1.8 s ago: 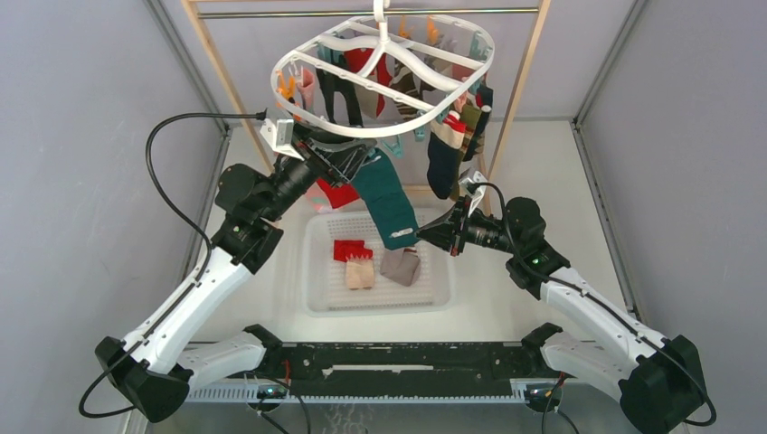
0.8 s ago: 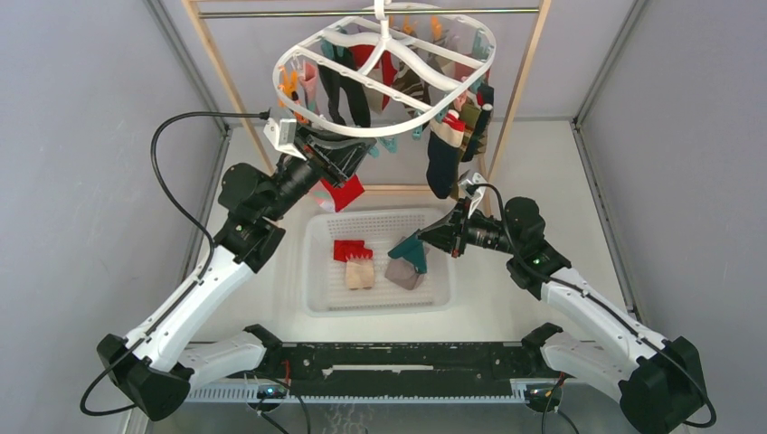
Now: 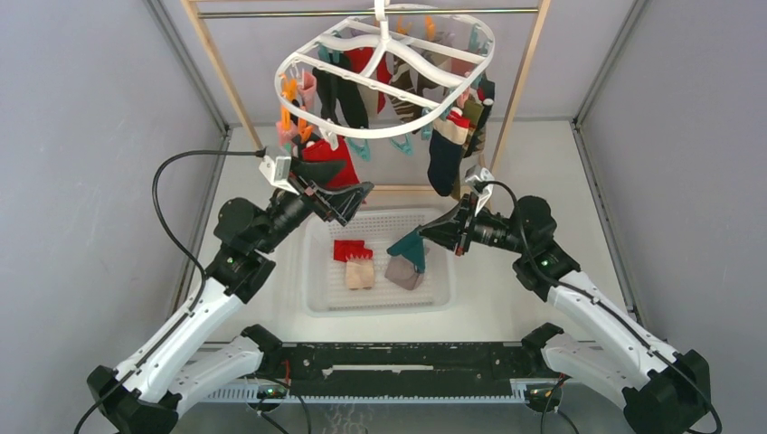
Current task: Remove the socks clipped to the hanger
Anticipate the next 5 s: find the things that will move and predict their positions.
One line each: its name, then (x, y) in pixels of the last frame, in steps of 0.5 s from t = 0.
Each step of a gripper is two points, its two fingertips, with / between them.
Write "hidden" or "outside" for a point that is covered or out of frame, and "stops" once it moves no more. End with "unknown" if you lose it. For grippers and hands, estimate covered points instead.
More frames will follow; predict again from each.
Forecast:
dark teal sock: (409, 251) (390, 243) (375, 239) (375, 256) (379, 267) (379, 269) (374, 269) (363, 271) stops
robot's left gripper: (346, 162)/(370, 181) (329, 188)/(354, 206) (317, 205)/(341, 223) (318, 213)/(341, 228) (314, 217)/(338, 228) (314, 217)/(338, 228) (315, 219)/(341, 227) (306, 217)/(333, 220) (298, 215)/(326, 217) (304, 210)/(334, 211) (311, 185)/(343, 188)
robot's right gripper: (417, 230)/(417, 230) (396, 220)/(396, 220) (379, 220)/(379, 220) (373, 249)/(373, 249) (383, 278)/(385, 276) (383, 280)/(400, 267) (391, 266)/(411, 248) (392, 260)/(410, 243) (381, 247)/(400, 230) (377, 237)/(397, 221) (378, 238)/(398, 222)

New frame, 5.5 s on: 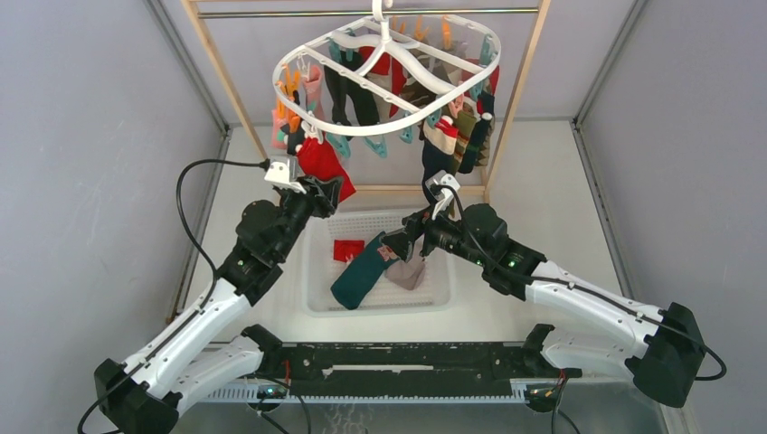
robot's left gripper: (325, 174)/(340, 176) (335, 171)/(339, 172) (340, 174)/(343, 175) (342, 178)/(345, 179) (345, 179)/(347, 180) (345, 176)/(348, 177) (344, 177)/(350, 179) (330, 176)/(354, 183) (312, 175)/(343, 182) (292, 146)/(328, 153) (289, 126)/(321, 133)
robot's right gripper: (381, 238)/(401, 222) (381, 236)/(401, 220) (374, 227)/(393, 211) (370, 217)/(387, 204) (359, 215)/(373, 206) (349, 205)/(360, 196) (349, 205)/(352, 202) stops

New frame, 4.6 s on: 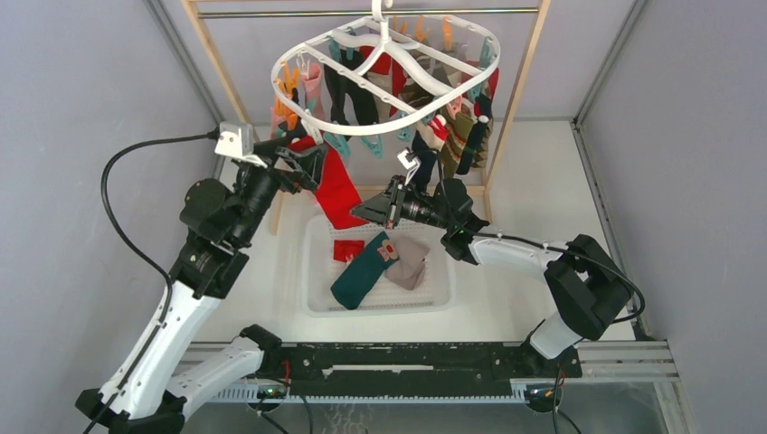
red sock: (332, 182) (334, 181) (337, 182) (339, 185) (338, 185) (337, 185) (336, 187) (339, 195) (361, 227) (375, 256) (384, 273)
robot's left gripper: (287, 138)/(324, 144) (297, 127)/(327, 135) (286, 130)/(317, 138) (285, 140)/(309, 149) (313, 139)/(339, 152) (319, 133)/(346, 145) (319, 120)/(344, 130) (324, 120)/(340, 126) (328, 118)/(334, 120) (326, 119)/(332, 121) (327, 121)/(337, 126)
robot's right gripper: (350, 210)/(350, 210) (354, 207)/(354, 207) (354, 208)/(354, 208) (353, 210)/(353, 210) (352, 211)/(352, 211) (353, 212)/(353, 212) (356, 212)/(356, 212) (359, 213)/(359, 213) (360, 216)/(360, 216) (375, 242)/(375, 242) (380, 269)/(390, 263)

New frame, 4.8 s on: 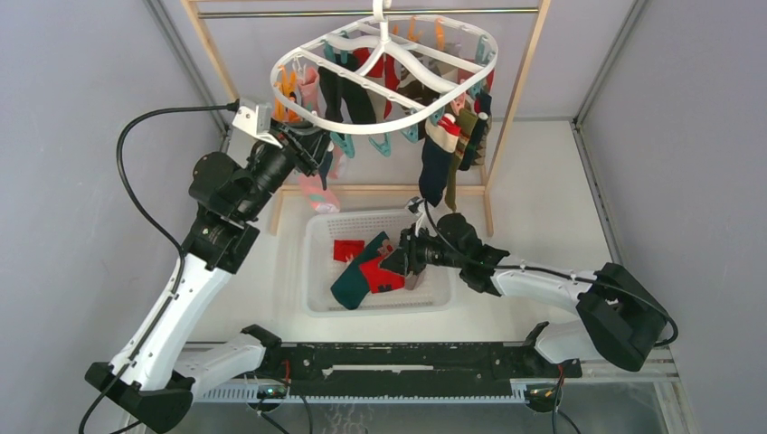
pink sock with green patches: (308, 171) (308, 171) (308, 171) (308, 171) (308, 171) (308, 171) (308, 171) (310, 171) (313, 168) (316, 167) (325, 166)
robot's left gripper: (329, 121)/(335, 124) (319, 124)/(343, 133) (307, 141)/(340, 154) (284, 166)/(318, 173) (273, 171)/(302, 168) (279, 166)/(307, 162) (277, 156)/(304, 152) (277, 153)/(309, 148) (289, 143)/(296, 142) (298, 140)/(298, 140) (316, 143)/(316, 143)
robot's right gripper: (379, 264)/(384, 261) (384, 271)/(400, 262) (390, 266)/(408, 254) (392, 264)/(410, 251) (393, 264)/(410, 250) (398, 267)/(416, 253) (399, 268)/(416, 255) (399, 268)/(416, 255) (400, 269)/(417, 256) (399, 269)/(417, 256) (393, 253)/(410, 239)

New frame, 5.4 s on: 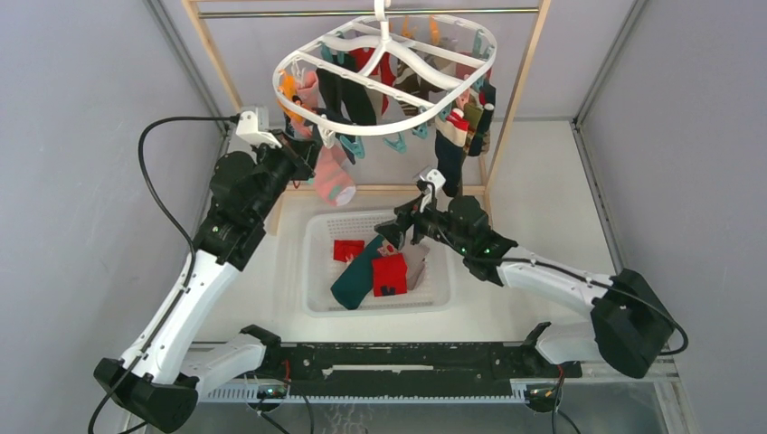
pink sock with green patches: (327, 167) (328, 171) (332, 174) (333, 175) (330, 176) (328, 178) (333, 192) (333, 207) (343, 213) (352, 211) (359, 212)
robot's left gripper: (321, 140)/(321, 140) (325, 135)/(325, 135) (329, 130)/(329, 130) (334, 130)/(334, 130) (337, 130)/(337, 130) (337, 130)/(337, 130) (310, 133)/(339, 135) (288, 148)/(319, 148) (284, 154)/(315, 155) (274, 157)/(306, 159) (269, 159)/(301, 160)
robot's right gripper: (377, 226)/(394, 210) (365, 207)/(382, 192) (356, 204)/(371, 188) (353, 192)/(367, 177) (342, 200)/(351, 186) (346, 203)/(346, 203) (349, 209)/(349, 209) (354, 231)/(354, 231) (367, 239)/(367, 239) (375, 243)/(375, 243) (388, 247)/(388, 247)

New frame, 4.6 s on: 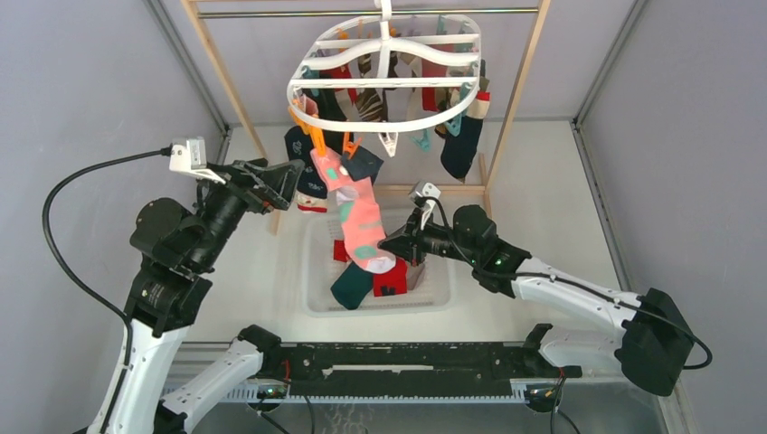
pink sock with green patches: (355, 210) (361, 213) (367, 216) (374, 219) (368, 222) (369, 222) (369, 223) (369, 221) (368, 222) (371, 252) (377, 265)
robot's left gripper: (269, 158)/(302, 159) (274, 157)/(305, 159) (307, 154)/(335, 160) (323, 151)/(354, 156) (326, 141)/(358, 146) (334, 137)/(361, 144) (341, 137)/(362, 145) (345, 134)/(355, 137) stops
robot's right gripper: (379, 244)/(379, 244) (390, 248)/(390, 248) (387, 252)/(387, 252) (384, 254)/(384, 254) (382, 255)/(382, 255) (383, 256)/(383, 256) (385, 257)/(385, 257) (386, 258)/(386, 258) (387, 261)/(387, 261) (394, 272)/(394, 272) (395, 269)/(395, 269)

